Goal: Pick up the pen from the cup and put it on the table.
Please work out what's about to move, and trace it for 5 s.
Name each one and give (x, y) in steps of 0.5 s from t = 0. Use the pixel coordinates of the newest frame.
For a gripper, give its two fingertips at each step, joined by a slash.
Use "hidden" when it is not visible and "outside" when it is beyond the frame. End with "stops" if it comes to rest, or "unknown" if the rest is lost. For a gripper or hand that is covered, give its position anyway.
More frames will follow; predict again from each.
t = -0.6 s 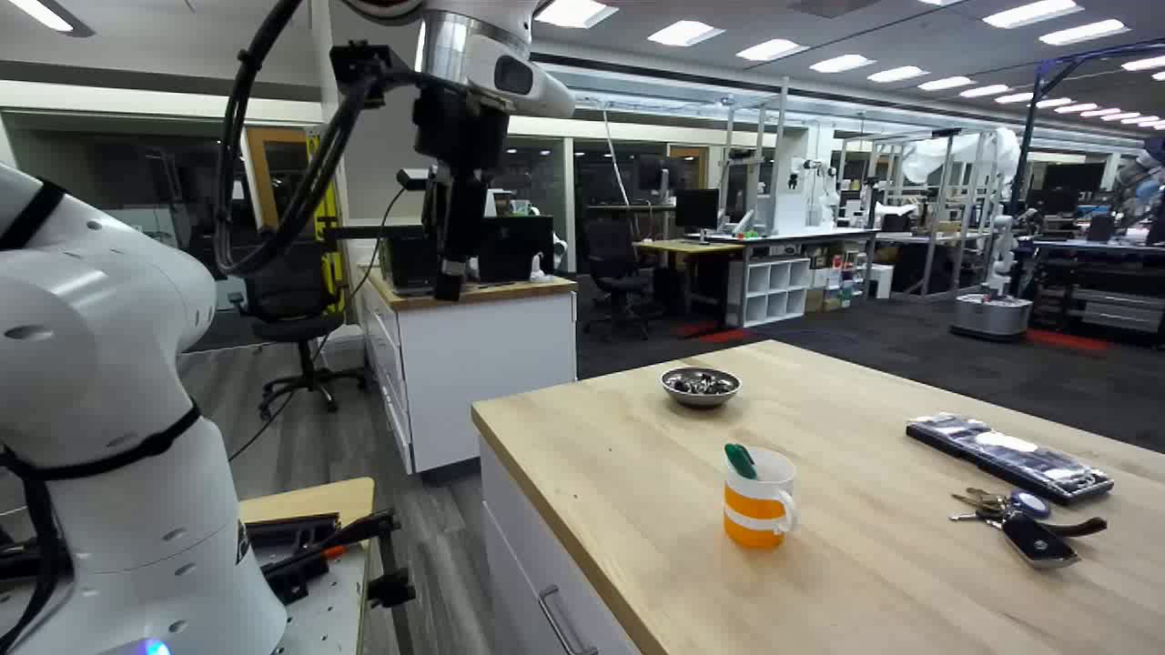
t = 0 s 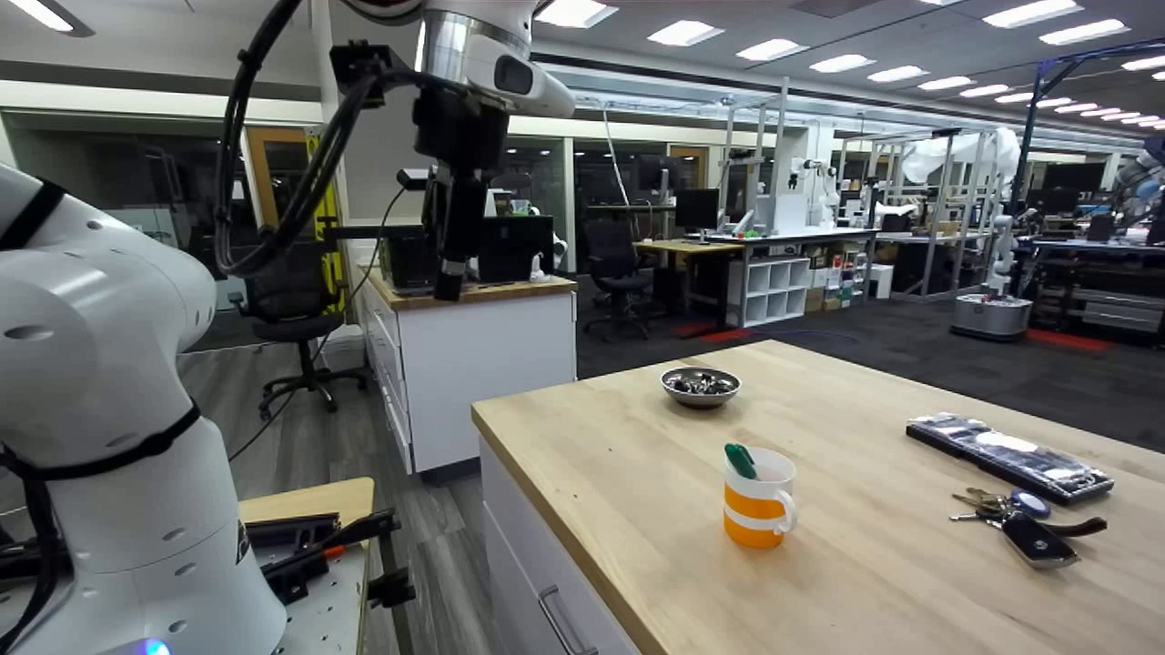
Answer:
black two-finger gripper: (437, 280)/(446, 300) (495, 312)/(519, 336) (552, 345)/(591, 371) (609, 375)/(662, 404) (648, 380)/(712, 408) (679, 388)/(752, 416) (681, 409)/(755, 442) (683, 430)/(757, 467) (693, 444)/(763, 485) (712, 458)/(763, 489) (729, 467)/(755, 483)

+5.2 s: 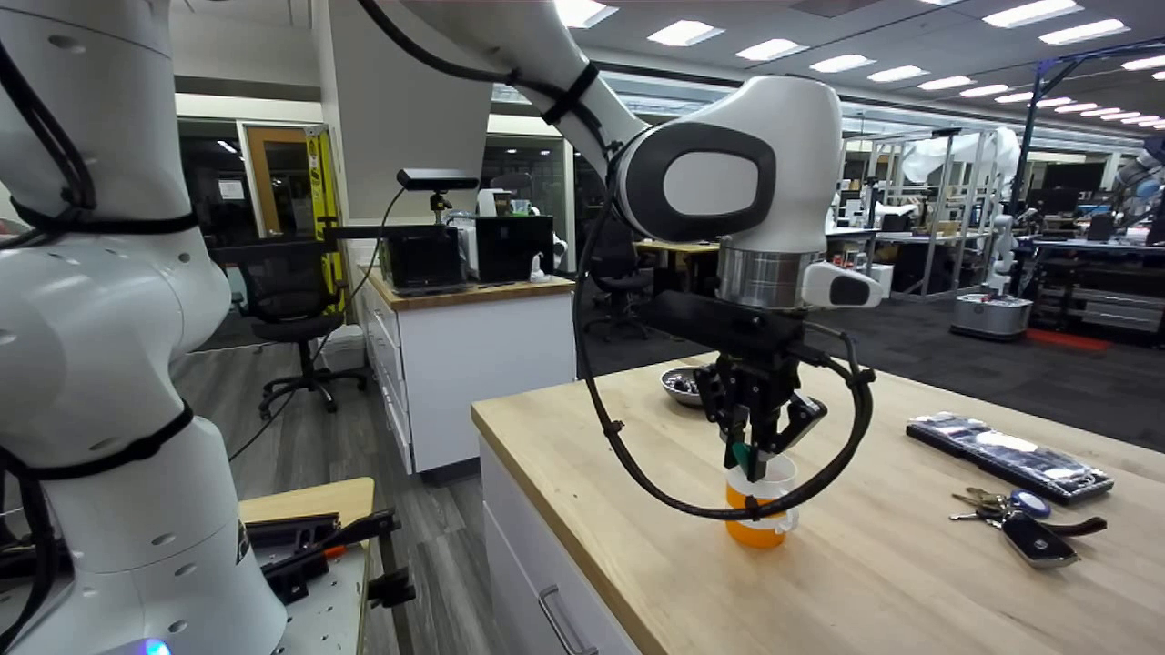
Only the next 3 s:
green-capped gray marker: (757, 482) (744, 438) (732, 391) (719, 366) (708, 379) (703, 410) (697, 435)
black two-finger gripper: (732, 466)/(754, 480) (722, 421)/(742, 434) (715, 375)/(734, 383) (705, 350)/(720, 355) (693, 364)/(704, 370) (684, 398)/(695, 406) (673, 424)/(686, 433)

